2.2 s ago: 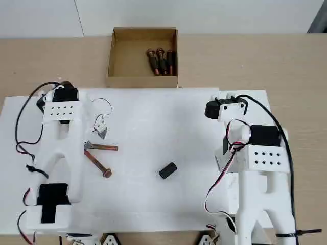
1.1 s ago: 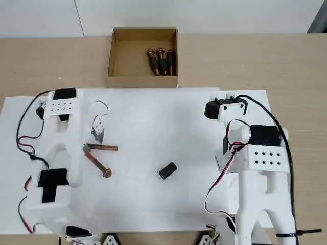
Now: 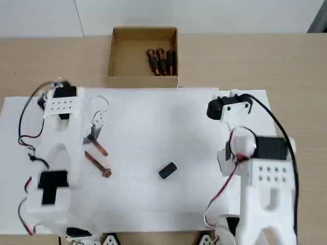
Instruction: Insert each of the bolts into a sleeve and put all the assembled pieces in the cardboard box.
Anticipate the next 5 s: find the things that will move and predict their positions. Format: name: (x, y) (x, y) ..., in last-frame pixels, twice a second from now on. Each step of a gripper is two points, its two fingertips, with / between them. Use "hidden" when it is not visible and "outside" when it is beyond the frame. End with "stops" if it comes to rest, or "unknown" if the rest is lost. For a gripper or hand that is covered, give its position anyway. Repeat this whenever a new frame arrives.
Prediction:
copper bolt: (97, 144) (99, 115) (100, 109) (107, 123) (124, 131) (133, 133) (137, 136) (140, 138) (148, 145) (152, 155) (159, 159)
black sleeve: hidden (237, 162) hidden hidden (162, 150) (156, 156) (153, 157) (155, 156) (157, 154) (156, 156) (159, 157)
left gripper: (87, 143)/(94, 141) (93, 114)/(102, 113) (95, 106)/(105, 105) (100, 118)/(110, 116) (114, 126)/(126, 123) (122, 128)/(135, 125) (127, 130)/(139, 127) (130, 131)/(141, 129) (138, 139)/(149, 137) (143, 148)/(154, 146) (149, 152)/(159, 152)
right gripper: (231, 155)/(241, 155) (231, 159)/(243, 158) (229, 155)/(241, 153) (210, 150)/(222, 146) (166, 153)/(177, 146) (151, 160)/(162, 152) (148, 162)/(159, 154) (150, 160)/(161, 152) stops

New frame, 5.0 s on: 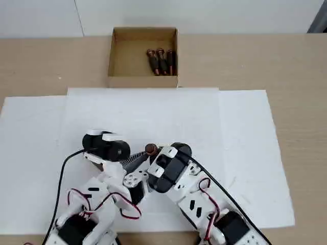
copper bolt: (159, 159) (159, 159) (169, 154) hidden hidden hidden hidden hidden (145, 65) hidden hidden
left gripper: (149, 152)/(159, 152) (136, 140)/(157, 145) (124, 134)/(128, 135) (115, 139)/(119, 140) (105, 144)/(109, 145) (99, 147)/(104, 148) (99, 147)/(104, 148) (99, 147)/(104, 148) (99, 147)/(104, 148) (99, 147)/(104, 148) (93, 147)/(98, 148)
right gripper: (153, 160)/(163, 151) (153, 160)/(163, 151) (162, 156)/(173, 148) (163, 117)/(173, 111) (164, 78)/(174, 74) (156, 57)/(165, 53) (143, 61)/(153, 53) (143, 63)/(157, 51) (149, 73)/(164, 61) (158, 90)/(172, 78) (163, 118)/(173, 104)

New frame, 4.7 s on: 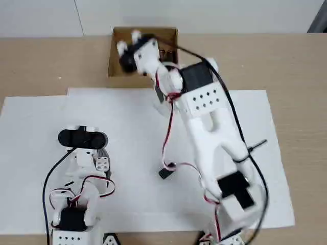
left gripper: (99, 147)/(104, 148) (90, 147)/(94, 148) (80, 147)/(85, 148) (78, 148)/(83, 149) (78, 148)/(83, 149) (78, 148)/(83, 149) (78, 148)/(82, 149) (75, 149)/(80, 150) (75, 146)/(78, 151) (77, 140)/(76, 152) (83, 144)/(81, 158)
right gripper: (161, 97)/(175, 85) (164, 132)/(172, 117) (166, 167)/(169, 149) (167, 176)/(168, 159) (169, 177)/(168, 162) (169, 176)/(167, 165) (178, 148)/(180, 138) (215, 125)/(223, 119) (236, 124)/(246, 120) (251, 124)/(261, 122) (256, 125)/(266, 123)

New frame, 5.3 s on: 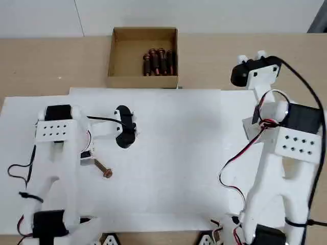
copper bolt: (99, 164) (99, 164) (99, 164) (99, 164) (99, 165) (100, 167) (99, 173) (99, 171) (98, 156) (97, 126) (95, 110)
left gripper: (88, 150)/(87, 164) (93, 155)/(92, 169) (97, 157)/(95, 171) (99, 158)/(98, 172) (102, 160)/(101, 172) (105, 164)/(104, 171) (104, 170)/(103, 178) (104, 169)/(103, 176) (105, 153)/(104, 160) (104, 121)/(104, 128) (99, 104)/(101, 108)
right gripper: (256, 126)/(266, 124) (256, 126)/(266, 124) (256, 126)/(266, 124) (255, 127)/(266, 125) (253, 126)/(263, 124) (249, 126)/(260, 124) (249, 126)/(260, 124) (250, 126)/(260, 124) (252, 128)/(263, 126) (252, 129)/(264, 127) (246, 129)/(258, 127)

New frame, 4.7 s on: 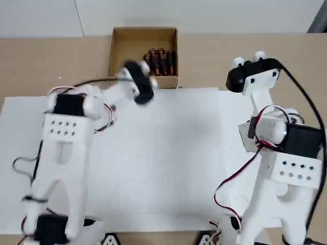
copper bolt: (97, 111) (94, 109) (91, 107) (121, 121) (136, 127) (143, 130) (148, 133) (150, 135) (151, 136) (161, 148) (165, 153)
black sleeve: hidden hidden (236, 129) (192, 136) (171, 147) (165, 151) (162, 153) (161, 153) (161, 152) (165, 151) (165, 152)
left gripper: (104, 106)/(104, 113) (95, 102)/(100, 105) (87, 99)/(96, 96) (111, 111)/(122, 108) (126, 117)/(137, 113) (132, 120)/(144, 117) (137, 123)/(148, 119) (139, 124)/(150, 121) (140, 125)/(152, 122) (151, 139)/(161, 136) (155, 146)/(165, 144)
right gripper: (252, 129)/(264, 127) (242, 129)/(254, 127) (231, 129)/(244, 127) (186, 138)/(198, 133) (165, 151)/(177, 143) (159, 155)/(170, 147) (156, 157)/(168, 149) (156, 157)/(167, 149) (156, 157)/(168, 148) (159, 156)/(170, 147) (159, 156)/(170, 147)

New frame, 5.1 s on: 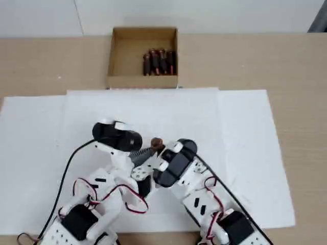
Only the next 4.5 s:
copper bolt: (166, 154) (172, 153) (178, 151) (200, 124) hidden hidden hidden hidden hidden (158, 62)
black sleeve: (165, 152) hidden hidden (198, 122) hidden hidden hidden hidden hidden (158, 63)
left gripper: (156, 147)/(166, 146) (139, 136)/(146, 136) (122, 125)/(127, 126) (109, 144)/(114, 146) (110, 146)/(114, 148) (110, 148)/(115, 151) stops
right gripper: (159, 156)/(170, 147) (165, 154)/(176, 146) (171, 153)/(182, 146) (191, 122)/(205, 119) (175, 97)/(188, 93) (160, 72)/(170, 67) (150, 58)/(160, 48) (147, 60)/(161, 38) (158, 55)/(173, 34) (170, 50)/(185, 33)

